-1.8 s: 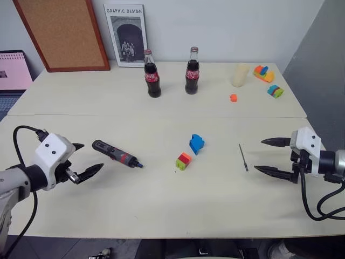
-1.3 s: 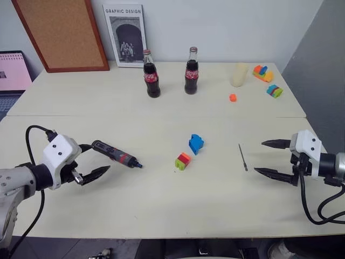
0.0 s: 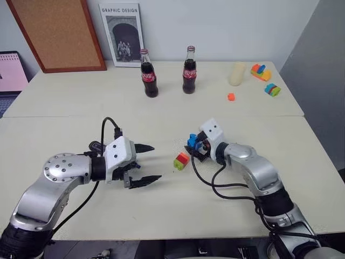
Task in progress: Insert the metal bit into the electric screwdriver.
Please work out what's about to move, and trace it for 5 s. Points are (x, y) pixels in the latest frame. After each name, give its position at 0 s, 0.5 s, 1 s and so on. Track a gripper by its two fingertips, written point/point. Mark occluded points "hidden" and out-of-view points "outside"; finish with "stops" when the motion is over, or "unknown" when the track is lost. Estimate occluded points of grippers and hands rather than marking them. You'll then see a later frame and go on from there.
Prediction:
blue toy block: (195, 143) (203, 136) (258, 137) (291, 143) stops
green, red and orange block stack: (183, 161) (183, 161) (183, 161) (183, 161) (183, 161) (183, 161) (185, 160) (226, 158) (282, 161) (294, 164) hidden
left gripper: (155, 148)/(162, 175) (167, 146)/(173, 173) (205, 138)/(210, 167) (228, 134)/(232, 164) (189, 133)/(193, 161) (153, 147)/(155, 176) (153, 154)/(155, 183) (188, 149)/(190, 180) (230, 149)/(230, 182) (224, 145)/(223, 176) (174, 135)/(170, 163)
right gripper: (197, 137)/(184, 146) (205, 132)/(195, 139) (259, 132)/(250, 141) (292, 134)/(282, 143) (258, 134)/(244, 150) (208, 141)/(193, 160) (191, 149)/(179, 164) (231, 152)/(218, 161) (286, 156)/(273, 161) (312, 158)/(289, 164) (264, 150)/(248, 171)

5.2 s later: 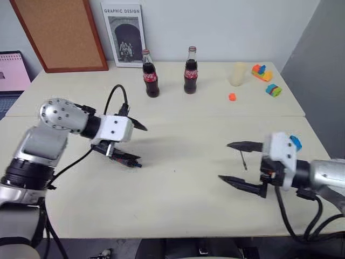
gray electric screwdriver: (116, 154) (116, 154) (116, 154) (116, 154) (134, 145) (180, 125) (193, 120) (187, 128) (180, 128) (182, 130) (185, 132)
left gripper: (148, 130)/(141, 158) (132, 148)/(118, 171) (136, 152)/(123, 172) (135, 156)/(127, 170) (149, 142)/(147, 154) (191, 107)/(196, 120) (196, 101)/(206, 109) (188, 110)/(198, 117) (179, 110)/(190, 117) (181, 112)/(192, 119) (185, 113)/(197, 120)
right gripper: (226, 145)/(218, 175) (205, 157)/(199, 187) (204, 161)/(197, 193) (203, 162)/(198, 194) (210, 154)/(203, 186) (226, 135)/(217, 166) (223, 121)/(211, 152) (220, 120)/(209, 151) (232, 120)/(219, 146) (249, 130)/(236, 146) (245, 152)/(239, 160)

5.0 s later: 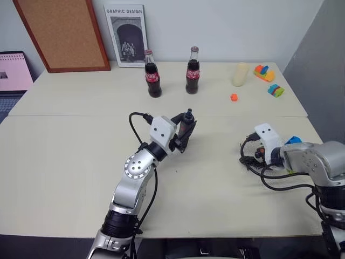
gray electric screwdriver: (185, 132) (185, 132) (189, 130) (197, 144) (198, 148) (196, 149) (194, 150) stops
thin metal bit: (244, 158) (242, 156) (241, 148) (236, 122) (227, 90) (215, 96) (202, 104) (199, 110) (197, 112) (201, 114) (197, 118)
left gripper: (185, 113)/(197, 120) (185, 113)/(196, 120) (190, 112)/(201, 120) (201, 125)/(209, 137) (202, 129)/(210, 142) (199, 130)/(207, 143) (196, 131)/(205, 144) (195, 132)/(204, 145) stops
right gripper: (245, 152)/(239, 160) (243, 153)/(241, 156) (242, 146)/(240, 148) (236, 121)/(234, 124) (227, 92)/(224, 95) (215, 98)/(212, 101) (202, 105)/(200, 109) (199, 111)/(197, 114) (197, 112)/(195, 117) (201, 115)/(198, 119) (197, 120)/(194, 124)

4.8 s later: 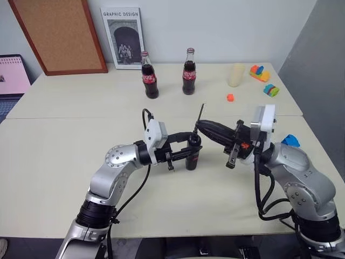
thin metal bit: (199, 120) (195, 114) (199, 114) (201, 112) (203, 106) (202, 102) (198, 101) (200, 102) (201, 102) (202, 104) (203, 107)
left gripper: (194, 133)/(203, 146) (195, 134)/(204, 147) (195, 134)/(204, 147) (195, 134)/(204, 147) (196, 131)/(206, 143) (195, 127)/(206, 139) stops
right gripper: (198, 121)/(195, 125) (196, 119)/(194, 122) (198, 119)/(196, 122) (200, 117)/(198, 121) (203, 112)/(200, 115) (201, 109)/(198, 112) (198, 107)/(195, 111) (199, 108)/(196, 111) (201, 108)/(198, 112) (200, 110)/(198, 113) (201, 112)/(199, 116)

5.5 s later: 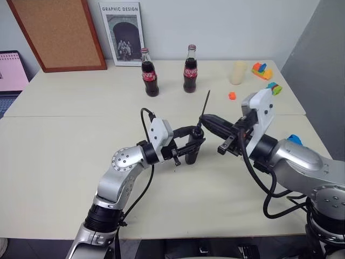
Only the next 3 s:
gray electric screwdriver: (195, 144) (195, 144) (192, 141) (177, 133) (172, 135) (175, 139) (175, 139)
thin metal bit: (204, 109) (204, 111) (203, 107) (204, 118) (209, 143) (211, 153) (211, 153)
left gripper: (196, 127)/(206, 138) (197, 127)/(206, 138) (195, 124)/(204, 135) (187, 123)/(192, 134) (187, 133)/(185, 145) (173, 132)/(173, 147) (146, 120)/(153, 141)
right gripper: (202, 115)/(199, 118) (203, 119)/(196, 125) (211, 116)/(198, 128) (229, 114)/(213, 138) (236, 126)/(222, 155) (239, 133)/(226, 162) (243, 134)/(232, 162)

